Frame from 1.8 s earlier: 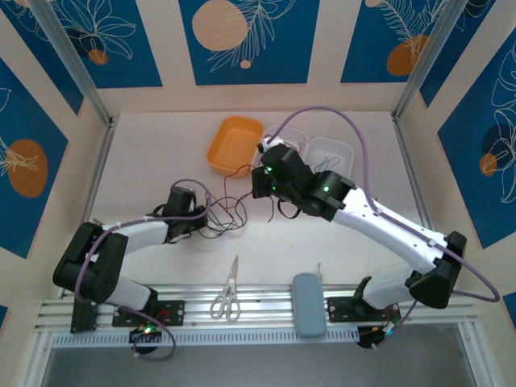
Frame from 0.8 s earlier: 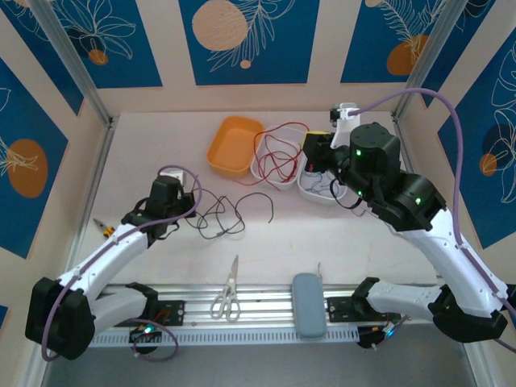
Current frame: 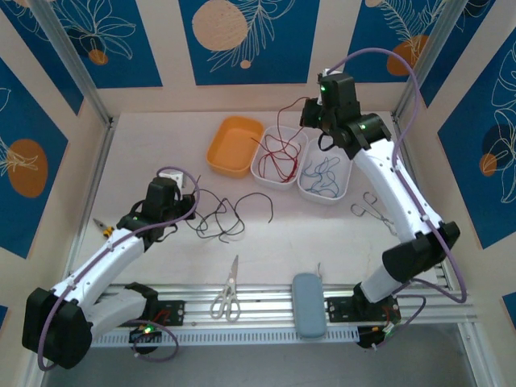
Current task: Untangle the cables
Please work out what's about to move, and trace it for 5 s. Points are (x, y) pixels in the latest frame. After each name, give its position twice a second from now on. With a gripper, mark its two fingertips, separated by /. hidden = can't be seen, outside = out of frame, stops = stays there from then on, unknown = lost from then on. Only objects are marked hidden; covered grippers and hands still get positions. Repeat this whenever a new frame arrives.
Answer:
red cable: (282, 139) (284, 148) (284, 158) (281, 161) (278, 165) stops
black cable: (206, 208) (206, 208) (207, 210) (207, 210) (207, 210) (207, 210) (207, 210) (207, 209) (210, 203) (212, 200) (214, 196)
robot's left gripper: (191, 200)/(192, 200) (192, 201)/(193, 201) (192, 204)/(193, 204) (193, 205)/(194, 205) (193, 205)/(194, 205) (193, 205)/(194, 205) (193, 204)/(194, 204) (194, 203)/(195, 203) (201, 198)/(202, 198) (205, 188)/(205, 188) (206, 188)/(207, 188)
robot's right gripper: (313, 108)/(314, 108) (311, 111)/(311, 111) (307, 127)/(307, 127) (284, 139)/(284, 139) (293, 151)/(293, 151) (292, 155)/(295, 155) (288, 149)/(298, 147) (278, 162)/(295, 161) (247, 197)/(260, 200) (226, 203)/(238, 208) (223, 200)/(235, 208)

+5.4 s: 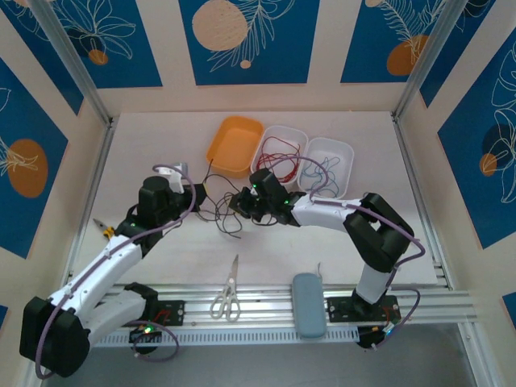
black cable: (215, 193) (204, 185) (192, 171) (195, 149) (217, 135) (231, 140) (234, 149) stops
black cable: (227, 215) (242, 215) (266, 214) (279, 219) (279, 219) (279, 219) (278, 219) stops
robot's left gripper: (205, 186)/(206, 186) (192, 181)/(193, 181) (175, 165)/(177, 165) (181, 137)/(182, 137) (210, 120)/(211, 120) (221, 124)/(225, 124) (219, 129)/(228, 129) (208, 155)/(230, 160) (229, 201)/(247, 224) (247, 218)/(260, 240) (256, 219)/(265, 234)
robot's right gripper: (231, 205)/(232, 206) (254, 205)/(255, 205) (283, 204)/(284, 204) (287, 207)/(287, 207) (286, 208)/(286, 208) (286, 208)/(286, 208) (286, 208)/(286, 208) (284, 209)/(284, 209) (281, 205)/(282, 205) stops

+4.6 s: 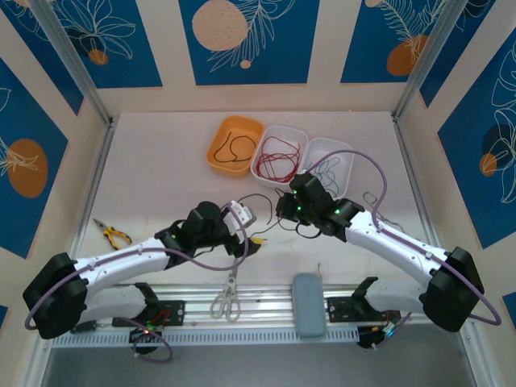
black cable: (275, 217) (275, 217) (276, 218) (275, 224) (274, 230) (263, 213) (242, 179) (223, 145) (231, 141) (234, 141) (235, 144)
robot's left gripper: (249, 218)/(261, 240) (258, 218)/(266, 232) (268, 223)/(270, 227) (272, 221)/(273, 222) (270, 217)/(270, 218) (257, 202)/(257, 203) (238, 169)/(239, 170) (216, 132)/(217, 132) (227, 118)/(228, 118) (235, 110)/(235, 110) (234, 120)/(235, 121)
robot's right gripper: (281, 205)/(281, 205) (280, 205)/(281, 206) (279, 207)/(279, 207) (280, 203)/(287, 206) (280, 201)/(293, 206) (279, 200)/(295, 208) (281, 201)/(304, 209) (284, 202)/(310, 212) (286, 200)/(313, 210) stops

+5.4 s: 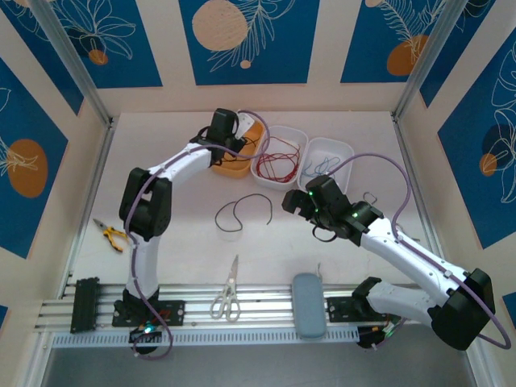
robot's left gripper: (235, 135)/(236, 136) (237, 150)/(238, 150) (242, 152)/(242, 153) (238, 147)/(244, 156) (234, 127)/(245, 140) (208, 131)/(233, 147) (191, 186)/(218, 193) (212, 210)/(232, 223) (221, 222)/(237, 239) (226, 223)/(238, 237) (236, 224)/(236, 224)
robot's right gripper: (291, 201)/(317, 212) (290, 201)/(317, 212) (290, 202)/(317, 213) (290, 202)/(317, 213) (290, 202)/(317, 213) (287, 206)/(314, 215) (275, 211)/(304, 216) (281, 212)/(310, 219) (287, 210)/(316, 218) stops

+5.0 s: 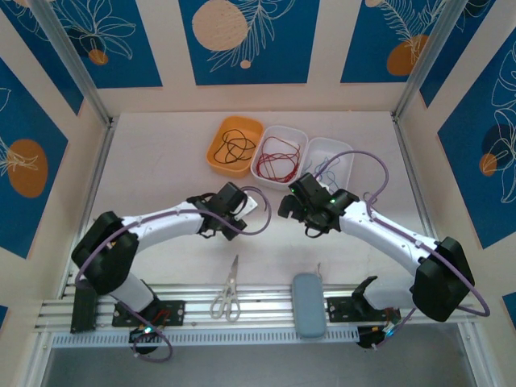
black cable: (241, 209) (245, 207) (251, 202) (251, 191) (247, 170) (240, 143) (233, 116) (230, 111) (231, 122) (231, 132) (236, 137)
robot's left gripper: (236, 224)/(236, 224) (242, 216)/(242, 216) (242, 209)/(242, 209) (244, 203)/(244, 203) (243, 169)/(244, 170) (238, 128)/(239, 129) (231, 101)/(232, 101) (234, 100)/(235, 100) (232, 104)/(232, 104) (234, 116)/(234, 116) (246, 132)/(247, 132)
robot's right gripper: (288, 210)/(316, 220) (277, 206)/(305, 214) (269, 205)/(294, 207) (281, 202)/(295, 203) (269, 209)/(269, 209) (247, 194)/(249, 194) (249, 165)/(272, 165) (278, 169)/(306, 172) (290, 177)/(318, 182) (291, 179)/(318, 185) (293, 181)/(321, 188)

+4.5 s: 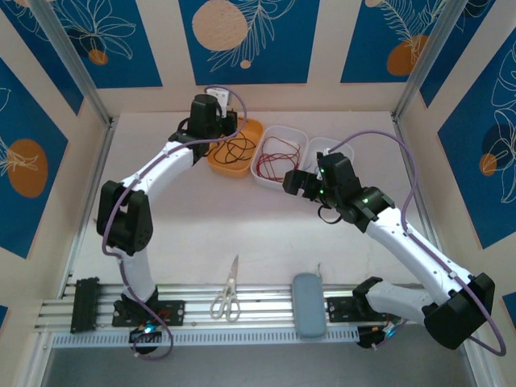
black cable: (231, 132) (236, 137) (240, 143) stops
robot's left gripper: (234, 116)/(235, 116) (246, 132)/(247, 132) (250, 135)/(250, 135) (244, 134)/(244, 134) (246, 137)/(246, 137) (247, 143)/(248, 143) (244, 136)/(251, 135) (231, 126)/(247, 125) (194, 137)/(222, 136) (158, 177)/(190, 175) (138, 193)/(170, 189)
robot's right gripper: (291, 179)/(319, 185) (293, 181)/(321, 188) (296, 182)/(324, 190) (297, 183)/(324, 190) (299, 181)/(326, 190) (298, 184)/(325, 192) (298, 184)/(325, 192) (301, 182)/(329, 191) (314, 191)/(342, 201) (328, 202)/(358, 209) (330, 199)/(361, 203)

